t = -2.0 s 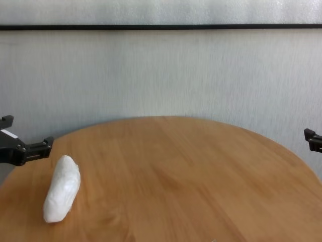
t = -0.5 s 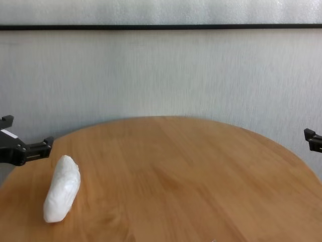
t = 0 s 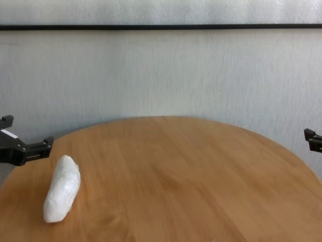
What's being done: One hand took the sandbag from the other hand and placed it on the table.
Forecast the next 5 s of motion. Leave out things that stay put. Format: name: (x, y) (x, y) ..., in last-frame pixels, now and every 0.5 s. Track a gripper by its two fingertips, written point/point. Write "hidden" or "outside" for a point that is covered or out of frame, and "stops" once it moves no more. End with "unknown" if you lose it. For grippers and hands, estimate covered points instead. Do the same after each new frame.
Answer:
robot's left gripper: (11, 111)/(49, 131) (11, 111)/(49, 131) (12, 113)/(51, 132) (13, 124)/(53, 137) (17, 137)/(58, 147) (17, 151)/(59, 161) (22, 164)/(64, 173) (29, 166)/(70, 175) (35, 168)/(75, 177) (38, 172)/(77, 182) (41, 177)/(79, 186)

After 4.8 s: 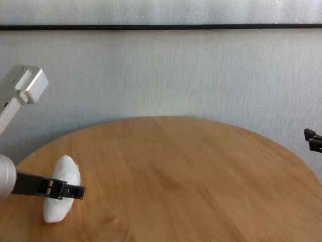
white sandbag: (62, 189) (62, 189) (62, 189) (60, 189) (57, 189) (57, 189) stops
robot's left gripper: (40, 175)/(78, 185) (42, 179)/(80, 188) (41, 181)/(79, 191) (38, 177)/(75, 190) (37, 172)/(73, 187) (40, 174)/(71, 186) (45, 177)/(66, 185) (47, 178)/(64, 184) stops

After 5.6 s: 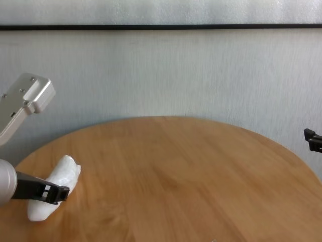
white sandbag: (54, 189) (54, 189) (54, 189) (54, 189) (54, 189) (54, 186) (53, 183) (51, 167) (65, 145) (99, 124) (134, 103)
robot's left gripper: (47, 179)/(63, 184) (47, 179)/(63, 184) (47, 179)/(63, 184) (47, 179)/(63, 184) (47, 179)/(63, 184) (47, 178)/(63, 184) (46, 171)/(62, 177) (46, 154)/(62, 161) (62, 132)/(76, 140) (93, 110)/(107, 119) (129, 88)/(142, 99)

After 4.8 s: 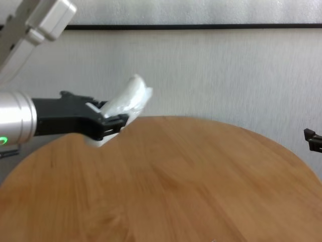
white sandbag: (119, 111) (151, 93) (180, 76) (189, 77) (198, 77) (201, 77) stops
robot's left gripper: (115, 97)/(128, 107) (148, 76)/(162, 87) (172, 64)/(186, 76) (186, 64)/(200, 75) (194, 63)/(208, 75) stops
robot's right gripper: (303, 132)/outside (303, 132)/outside (303, 132)/outside (303, 132)/outside (303, 132)/outside (303, 132)/outside (303, 132)/outside (303, 132)/outside (303, 132)/outside (300, 133)/outside (292, 128)/outside

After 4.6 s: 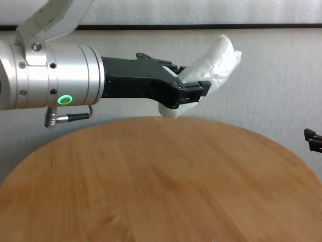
robot's right gripper: (299, 132)/outside (290, 125)/outside (294, 102)/outside (297, 77)/outside (289, 54)/(318, 75) (276, 44)/(302, 73) (266, 32)/(289, 67) (253, 21)/(274, 59) (243, 21)/(265, 60) (234, 24)/(257, 61) (226, 28)/(249, 64)

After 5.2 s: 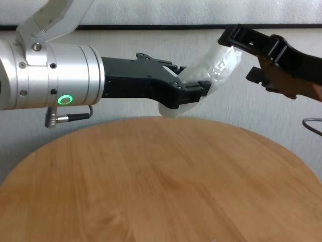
robot's right gripper: (222, 30)/(246, 66) (215, 34)/(238, 70) (209, 36)/(232, 72) (204, 39)/(226, 75) (198, 42)/(222, 76) (195, 44)/(219, 78) (195, 46)/(217, 77) (198, 49)/(214, 73) stops

